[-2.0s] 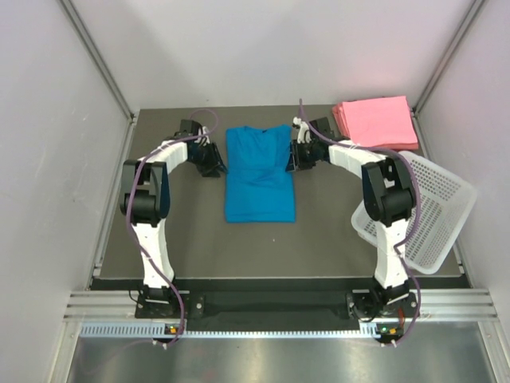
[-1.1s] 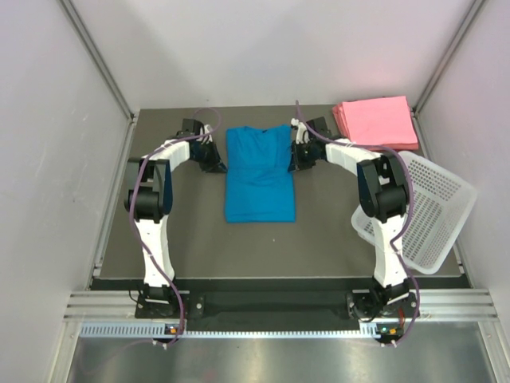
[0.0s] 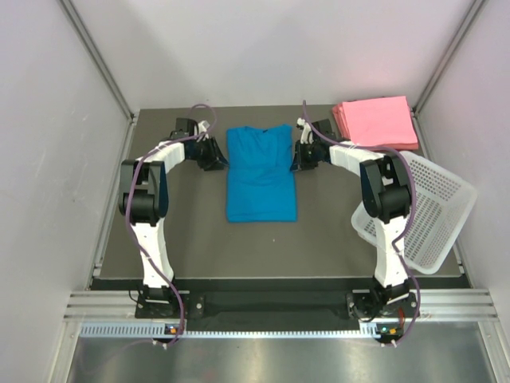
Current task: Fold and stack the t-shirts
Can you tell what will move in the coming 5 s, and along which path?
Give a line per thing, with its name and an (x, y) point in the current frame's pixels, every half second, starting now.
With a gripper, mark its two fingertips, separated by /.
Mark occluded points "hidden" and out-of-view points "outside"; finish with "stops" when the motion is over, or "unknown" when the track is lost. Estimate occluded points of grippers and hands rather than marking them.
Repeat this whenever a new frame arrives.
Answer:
blue t-shirt: (261, 174) (261, 174) (262, 174) (262, 173) (262, 173) (262, 173) (262, 173) (262, 173) (266, 175) (269, 174) (270, 167)
robot's left gripper: (224, 167)/(229, 165) (229, 172)/(229, 171) (228, 171)/(228, 171) (226, 169)/(230, 166) (216, 190)/(223, 186) (222, 221)/(229, 216) (226, 218)/(232, 213) (231, 216)/(231, 216) (232, 216)/(232, 216) (230, 191)/(230, 191) (237, 151)/(237, 151)
robot's right gripper: (292, 170)/(292, 170) (292, 170)/(292, 170) (294, 170)/(294, 170) (295, 170)/(297, 170) (301, 190)/(309, 190) (290, 218)/(297, 219) (292, 217)/(299, 217) (295, 219)/(295, 219) (299, 225)/(299, 225) (305, 203)/(305, 203) (308, 163)/(308, 163)

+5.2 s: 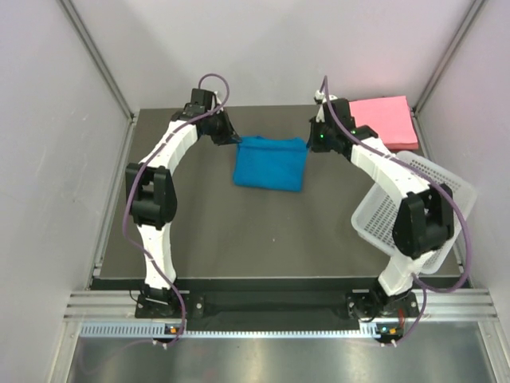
blue t-shirt: (270, 164) (269, 158) (267, 154) (265, 150) stops
robot's left gripper: (239, 141)/(239, 141) (242, 133)/(242, 133) (241, 128)/(241, 128) (228, 126)/(237, 117) (247, 122)/(247, 122) (249, 125)/(249, 125) (239, 129)/(240, 128) (244, 154)/(245, 153) (233, 148)/(235, 147) (228, 171)/(231, 169) (226, 160)/(233, 156)
robot's right gripper: (309, 146)/(309, 146) (307, 143)/(307, 143) (304, 132)/(304, 132) (300, 138)/(306, 138) (286, 135)/(286, 136) (282, 144)/(283, 144) (285, 133)/(286, 134) (289, 133)/(290, 133) (298, 116)/(308, 121) (293, 139)/(312, 145) (283, 138)/(289, 149)

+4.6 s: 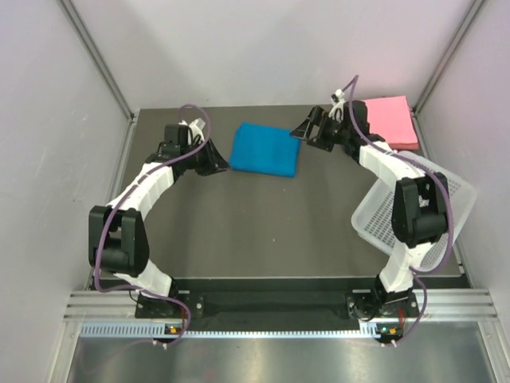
blue t-shirt: (265, 150) (265, 150) (266, 150) (266, 156) (267, 162) (267, 164) (267, 164) (267, 164) (265, 164) (266, 164) (285, 156)
robot's left gripper: (226, 168)/(230, 167) (228, 161)/(234, 157) (232, 164)/(236, 162) (235, 169)/(235, 169) (232, 157)/(235, 155) (247, 152)/(249, 150) (233, 145)/(235, 143) (213, 151)/(215, 149) (215, 166)/(218, 164) (215, 173)/(218, 172) (215, 175)/(218, 173)
robot's right gripper: (291, 135)/(307, 142) (283, 148)/(292, 159) (293, 166)/(306, 172) (291, 178)/(291, 178) (297, 183)/(310, 186) (294, 149)/(309, 152) (289, 146)/(302, 149) (285, 147)/(298, 149) (284, 151)/(294, 152) (290, 154)/(290, 154) (305, 138)/(305, 138)

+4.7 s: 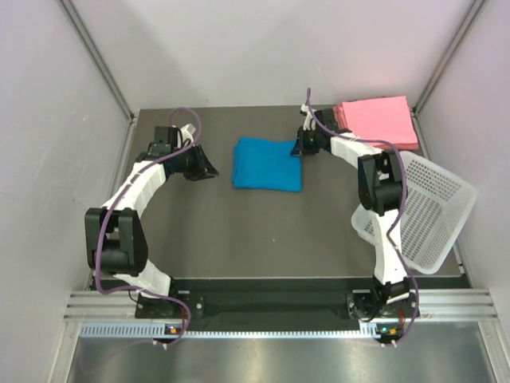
blue t-shirt: (267, 164) (298, 151) (330, 137) (354, 124) (375, 117) (394, 112) stops
robot's right gripper: (293, 154)/(293, 154) (310, 127)/(310, 127) (339, 106)/(339, 106) (361, 103)/(361, 103) (397, 77)/(397, 77) (398, 103)/(410, 105) (385, 94)/(410, 92) (360, 115)/(377, 104) (363, 122)/(376, 109) (359, 131)/(371, 118) (363, 123)/(371, 114)

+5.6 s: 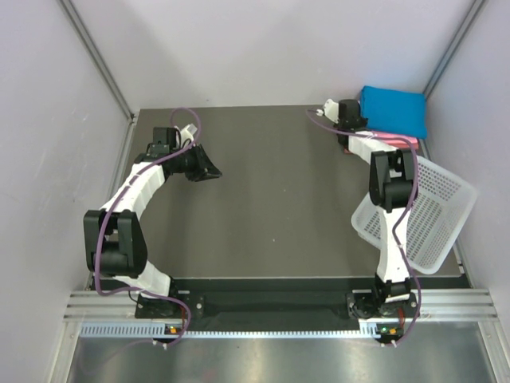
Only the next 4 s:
blue t-shirt: (394, 112) (393, 112) (385, 117) stops
robot's left gripper: (219, 175)/(221, 174) (219, 175)/(221, 173) (221, 172)/(223, 171) (219, 171)/(220, 169) (219, 171)/(221, 169) (219, 171)/(221, 169) (219, 156)/(222, 154) (204, 138)/(219, 137) (205, 141)/(220, 141)
robot's right gripper: (362, 122)/(363, 121) (366, 117)/(366, 117) (354, 128)/(354, 128) (344, 142)/(347, 137) (346, 122)/(346, 121) (350, 142)/(350, 142) (321, 141)/(332, 136) (309, 146)/(335, 140) (317, 152)/(342, 147)

